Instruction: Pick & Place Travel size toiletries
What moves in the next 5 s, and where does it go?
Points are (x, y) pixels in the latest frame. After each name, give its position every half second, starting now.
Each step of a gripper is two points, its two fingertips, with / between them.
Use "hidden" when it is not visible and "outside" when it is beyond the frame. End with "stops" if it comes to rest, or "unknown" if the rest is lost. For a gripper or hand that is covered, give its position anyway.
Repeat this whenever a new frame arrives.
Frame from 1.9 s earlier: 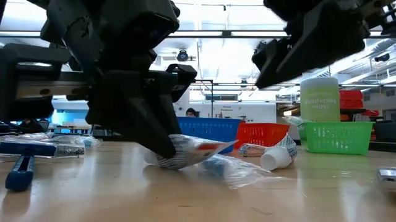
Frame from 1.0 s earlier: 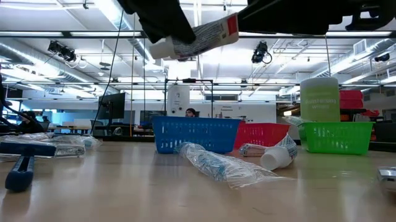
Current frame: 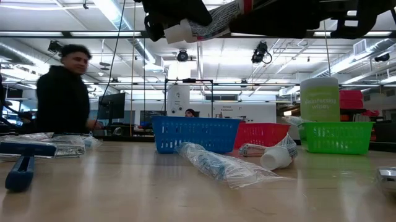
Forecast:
white toothpaste tube with red end: (209, 22) (221, 43) (231, 63) (239, 100) (244, 112) (229, 110) (205, 105) (203, 124) hidden hidden hidden
robot's left gripper: (209, 28)/(210, 25) (210, 34)/(212, 23) (211, 37)/(215, 26) (211, 37)/(214, 26) stops
robot's right gripper: (232, 28)/(228, 27) (235, 30)/(233, 30) (231, 63)/(231, 63) (250, 109)/(250, 108) (251, 118)/(252, 118) (229, 96)/(230, 96) (215, 103)/(215, 103) (217, 76)/(215, 80) (291, 110)/(282, 112) (272, 137)/(264, 135) (267, 156)/(262, 154)

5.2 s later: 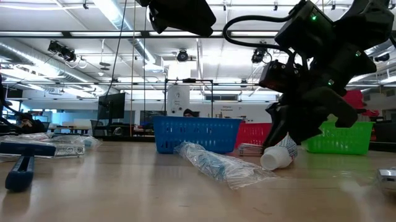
small clear-wrapped packet: (254, 150) (252, 142) (253, 114) (253, 107) (252, 121) hidden hidden hidden hidden hidden hidden
robot's left gripper: (212, 34)/(214, 24) (212, 34)/(215, 25) (215, 30)/(218, 20) (218, 27)/(221, 17) (218, 27)/(221, 17) (218, 27)/(221, 17) (215, 28)/(217, 17) (187, 55)/(186, 47) (97, 96)/(85, 98) (96, 120)/(87, 121) (86, 148)/(78, 152)
robot's right gripper: (267, 156)/(264, 155) (268, 142)/(265, 142) (258, 89)/(259, 88) (253, 115)/(255, 115) (254, 127)/(256, 127) (253, 125)/(257, 125) (234, 83)/(234, 90) (243, 86)/(240, 93) (242, 85)/(239, 92) (243, 86)/(240, 92) (239, 86)/(237, 91)

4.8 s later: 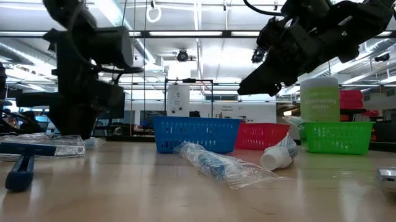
toothbrush in clear wrapper: (76, 142) (86, 142) (90, 141) (86, 142) (105, 111) (177, 17) (181, 19) (181, 19) (186, 19) (197, 20) (209, 22)
robot's left gripper: (85, 147)/(76, 149) (104, 131)/(96, 134) (104, 139)/(97, 141) (102, 146)/(98, 147) (130, 108)/(129, 108) outside outside outside outside outside (205, 1)/outside
robot's right gripper: (240, 87)/(238, 92) (239, 85)/(237, 91) (239, 86)/(238, 91) (239, 85)/(237, 91) (236, 79)/(234, 85) (219, 22)/(217, 38) (184, 11)/(186, 27) (183, 21)/(186, 34) (178, 8)/(181, 21) (176, 16)/(177, 20) (201, 24)/(202, 26)

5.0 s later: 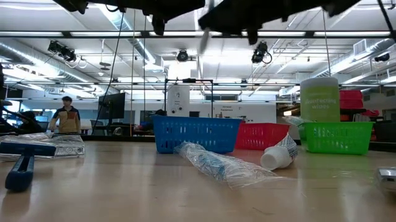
toothbrush in clear wrapper: (209, 22) (296, 59) (314, 94) (311, 115) (306, 125) stops
blue disposable razor: (24, 163) (24, 163) (24, 163) (24, 163) (24, 163) (24, 163) (24, 163) (24, 163) (27, 162) (23, 163) (75, 103)
robot's left gripper: (205, 1)/outside (204, 10)/(204, 5) (204, 10)/(204, 5) (204, 10)/(204, 6) (203, 12)/(204, 7) (201, 21)/(201, 16) outside (98, 88)/(85, 79) (63, 153)/(11, 157) (37, 182)/(4, 188) (93, 125)/(82, 126)
robot's right gripper: (201, 24)/(202, 26) (294, 74)/(296, 75) (321, 113)/(323, 113) (321, 123)/(327, 123) (289, 92)/(294, 95) (252, 67)/(256, 72) (226, 64)/(230, 69) (221, 70)/(225, 75) (221, 72)/(224, 76) stops

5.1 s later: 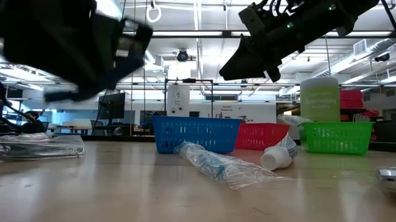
blue disposable razor: (94, 83) (189, 25) (193, 36) (191, 37) (190, 34) (190, 31) (191, 30) (198, 39) (204, 49) hidden hidden
robot's left gripper: (116, 88)/(105, 88) (200, 23)/(200, 22) (200, 36)/(201, 35) (203, 33)/(203, 32) (201, 35)/(201, 33) (206, 24)/(207, 21) stops
robot's right gripper: (221, 73)/(224, 77) (220, 70)/(223, 75) (209, 37)/(213, 48) (201, 28)/(204, 39) (213, 25)/(213, 33) (214, 12)/(213, 20) (213, 14)/(213, 18) (213, 15)/(213, 18) (227, 31)/(226, 34) outside outside

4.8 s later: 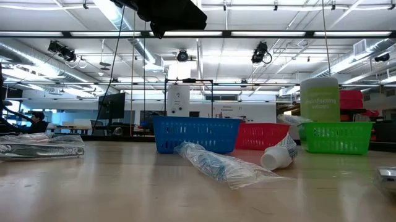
white toothpaste tube with blue print: (280, 154) (280, 154) (280, 154) (280, 154) (280, 154) (280, 154) (280, 154) (280, 154) (280, 154) (270, 152) (252, 123)
robot's right gripper: outside outside outside outside outside outside outside (312, 86)/(289, 93) (302, 158)/(276, 150) (297, 158)/(289, 157) (287, 126)/(287, 126)

